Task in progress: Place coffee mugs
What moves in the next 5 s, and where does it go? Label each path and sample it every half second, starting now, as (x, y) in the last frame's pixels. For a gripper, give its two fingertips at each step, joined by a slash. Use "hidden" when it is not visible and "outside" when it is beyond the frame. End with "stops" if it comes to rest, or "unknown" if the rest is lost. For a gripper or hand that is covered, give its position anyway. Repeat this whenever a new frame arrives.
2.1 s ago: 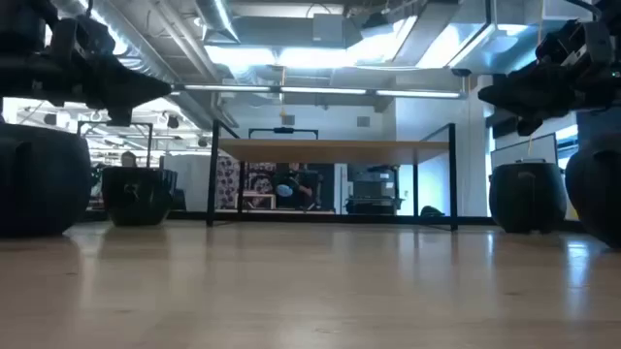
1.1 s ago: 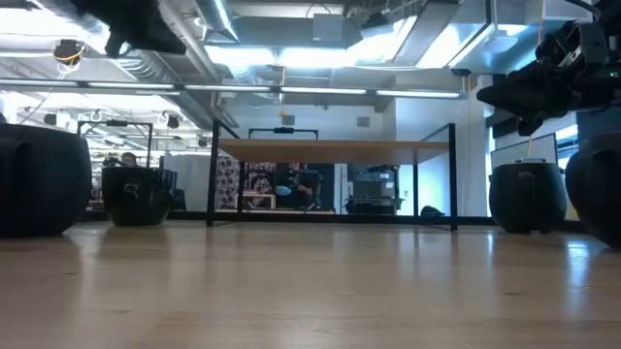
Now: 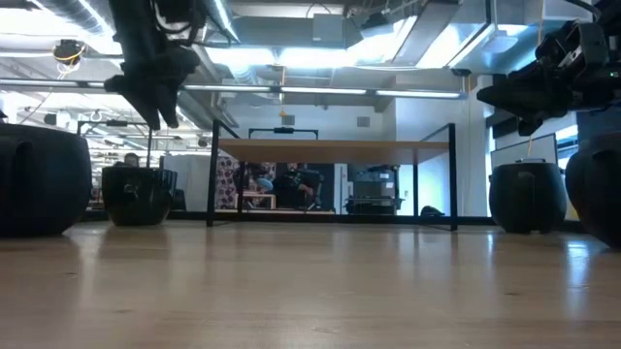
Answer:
glossy black mug: (139, 196) (137, 195) (135, 194) (133, 193) (145, 118) (171, 62) (213, 39) (255, 73) (266, 107) (265, 123) (264, 125)
robot's left gripper: (158, 130)/(171, 127) (146, 164)/(158, 161) (141, 194)/(151, 191) (148, 185)/(149, 184) (156, 110)/(156, 110) (187, 51)/(188, 50) (239, 25)/(240, 24) (271, 68)/(272, 67) (275, 108)/(276, 108) (270, 121)/(271, 121) (268, 125)/(269, 125)

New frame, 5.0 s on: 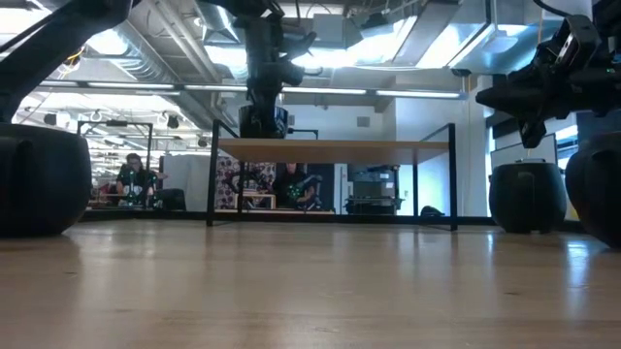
rounded matte black mug: (600, 195) (600, 195) (600, 195) (600, 195) (600, 195) (600, 195) (600, 195) (598, 191) (534, 175) (488, 174) (479, 187)
robot's left gripper: (268, 125)/(269, 125) (266, 121)/(269, 119) (274, 75)/(277, 70) (282, 20)/(285, 11) (234, 22)/(234, 10) (206, 42)/(204, 31) stops
robot's right gripper: (476, 100)/(476, 101) (477, 100)/(476, 101) (482, 73)/(476, 91) (473, 56)/(467, 77) (455, 41)/(456, 65) (553, 51)/(573, 71) (589, 133)/(617, 135) (571, 166)/(587, 167) (526, 152)/(526, 152) (474, 145)/(474, 145) (464, 152)/(465, 154)

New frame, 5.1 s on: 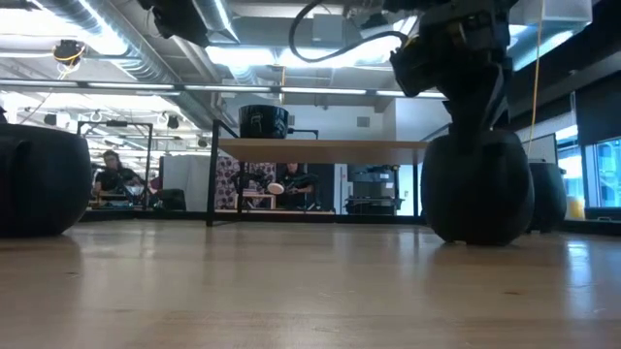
rounded matte black mug: (477, 189) (478, 188) (478, 188) (478, 188) (474, 188) (461, 189) (458, 189) (458, 189) (449, 190) (442, 191) (441, 191)
robot's right gripper: (464, 152)/(466, 155) (453, 107)/(458, 123) (475, 90)/(478, 98) (478, 153)/(489, 158) (476, 168)/(485, 172) (470, 167)/(475, 169) (468, 106)/(485, 121) (493, 65)/(514, 98) (486, 156)/(509, 165) (482, 124)/(505, 139) (464, 172)/(490, 180)

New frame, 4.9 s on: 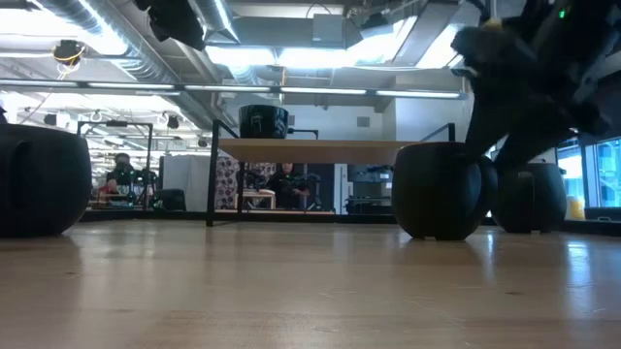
rounded matte black mug: (441, 191) (440, 188) (426, 161) (362, 92) (329, 73) (324, 106) (316, 118) stops
robot's right gripper: (465, 163)/(491, 174) (461, 183)/(474, 185) (459, 144)/(464, 146) (384, 67)/(388, 70) (341, 62)/(344, 63) (334, 98)/(338, 99) (323, 113)/(327, 114) (322, 118)/(326, 118) (318, 117)/(325, 118) (305, 112)/(317, 117) (310, 88)/(325, 95)

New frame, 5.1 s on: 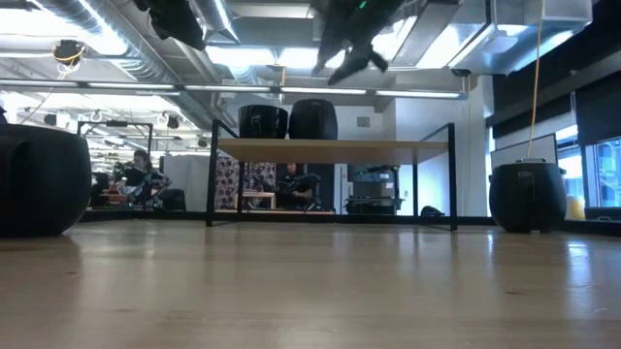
rounded matte black mug: (528, 198) (528, 198) (528, 198) (528, 198) (530, 198) (540, 194) (521, 154) (493, 156) (469, 185) (471, 191) (471, 191)
robot's right gripper: (314, 71)/(328, 81) (406, 20)/(415, 33) (509, 95)/(523, 100) (510, 157)/(524, 157) (512, 179)/(524, 178) (517, 181)/(517, 180) (514, 128)/(515, 129) (482, 110)/(482, 110) (466, 160)/(466, 160) (471, 156)/(472, 164) (488, 90)/(511, 102)

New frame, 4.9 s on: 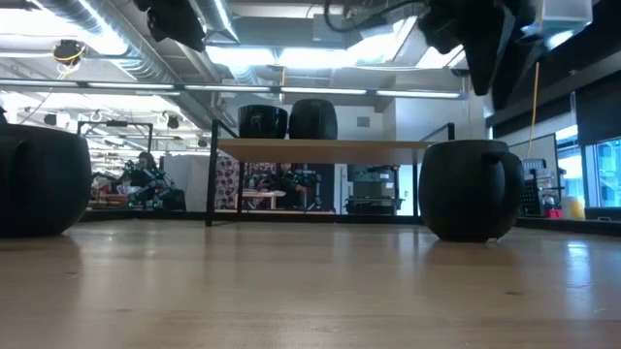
rounded matte black mug: (471, 191) (471, 191) (471, 191) (469, 189) (460, 157) (440, 106) (402, 75) (377, 99) (372, 121) (367, 122) (365, 122)
robot's right gripper: (483, 95)/(500, 106) (487, 116)/(516, 123) (476, 170)/(510, 169) (490, 184)/(505, 182) (493, 156)/(499, 155) (478, 97)/(484, 98) (423, 66)/(428, 66) (391, 95)/(395, 95) (384, 116)/(388, 117) (379, 118)/(388, 119) (369, 115)/(381, 118)

